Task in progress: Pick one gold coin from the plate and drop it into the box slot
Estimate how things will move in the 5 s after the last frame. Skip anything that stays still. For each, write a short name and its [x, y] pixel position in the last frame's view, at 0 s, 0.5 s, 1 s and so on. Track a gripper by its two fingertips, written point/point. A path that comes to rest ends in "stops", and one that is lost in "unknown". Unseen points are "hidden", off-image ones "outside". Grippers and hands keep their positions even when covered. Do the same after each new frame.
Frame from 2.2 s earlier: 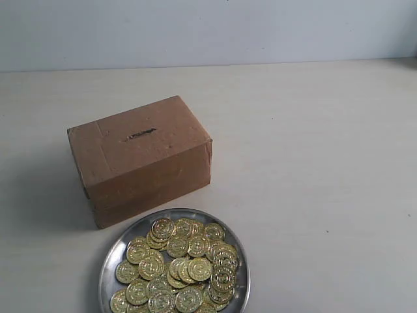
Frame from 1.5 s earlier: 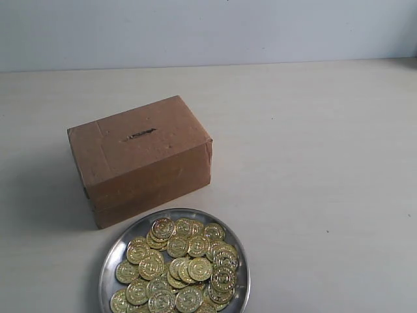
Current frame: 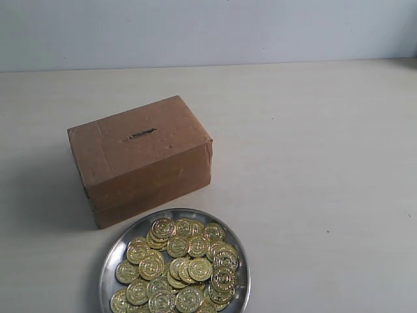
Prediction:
robot's right gripper: outside outside [366, 143]/[366, 143] [327, 149]/[327, 149] [231, 204]/[232, 203] [191, 269]/[191, 269] outside/[162, 287] [171, 311]/[173, 271] outside/[202, 286] outside/[212, 295] outside/[217, 307]

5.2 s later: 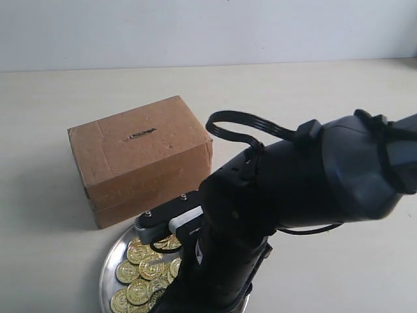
robot's right gripper: outside/[213, 307] outside/[210, 309] [174, 302]/[197, 272] [179, 286]/[203, 263] [181, 277]/[207, 257] [183, 284]/[209, 265] [179, 281]/[206, 263] [185, 277]/[200, 267] [173, 278]/[203, 257] [165, 269]/[196, 249] [167, 268]/[193, 252]

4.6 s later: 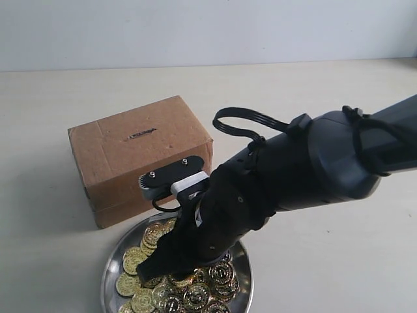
robot's right gripper: [166, 270]/[196, 251] [167, 268]/[192, 253] [173, 280]/[202, 258] [170, 279]/[197, 255] [173, 283]/[198, 257] [178, 278]/[192, 262] [178, 277]/[192, 262] [173, 283]/[195, 252] [171, 280]/[192, 253] [165, 274]/[190, 248] [163, 273]/[191, 251]

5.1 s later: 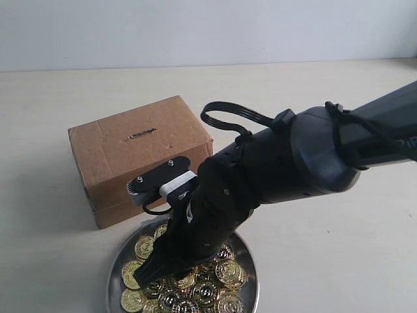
robot's left gripper: outside outside outside outside outside outside [20, 175]/[30, 166] [66, 189]/[81, 172] [89, 191]/[99, 171] stops
robot's right gripper: [164, 272]/[190, 251] [166, 269]/[189, 251] [170, 276]/[193, 252] outside/[170, 302] outside/[171, 310] [120, 296]/[126, 258] [123, 257]/[125, 220] [116, 239]/[120, 202] [94, 210]/[103, 175] [90, 205]/[100, 170] [79, 200]/[91, 166]

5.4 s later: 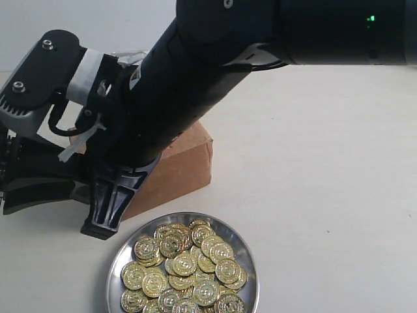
gold coin: hidden hidden hidden [92, 165] [86, 118] [101, 85] [136, 107] [141, 113] [142, 120] [143, 124] [140, 132]
robot's left gripper: [88, 189]/[99, 171] [92, 181]/[96, 174] [93, 179]/[93, 178] [93, 180]/[93, 179] [85, 107]/[85, 107] [105, 86]/[105, 87] [142, 97]/[143, 98] [145, 122]/[145, 123] [144, 123]/[145, 124] [144, 123]/[145, 124] [145, 135]/[146, 136]
robot's right gripper: [78, 200]/[90, 166] [74, 197]/[87, 163] [73, 198]/[86, 163] [78, 200]/[101, 144] [149, 168]/[149, 168] [194, 224]/[194, 224] [215, 232]/[215, 232] [215, 226]/[215, 225] stops

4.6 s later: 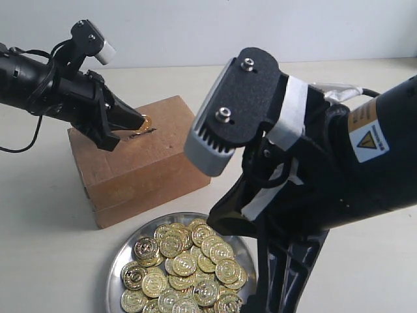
robot's left gripper: [144, 124]/[145, 125] [144, 134]/[146, 137] [122, 65]/[131, 75] outside outside outside stops
robot's right gripper: [215, 226]/[215, 225] [215, 226]/[215, 225] [202, 202]/[202, 202] [170, 107]/[170, 107] [173, 91]/[173, 91] outside outside stops

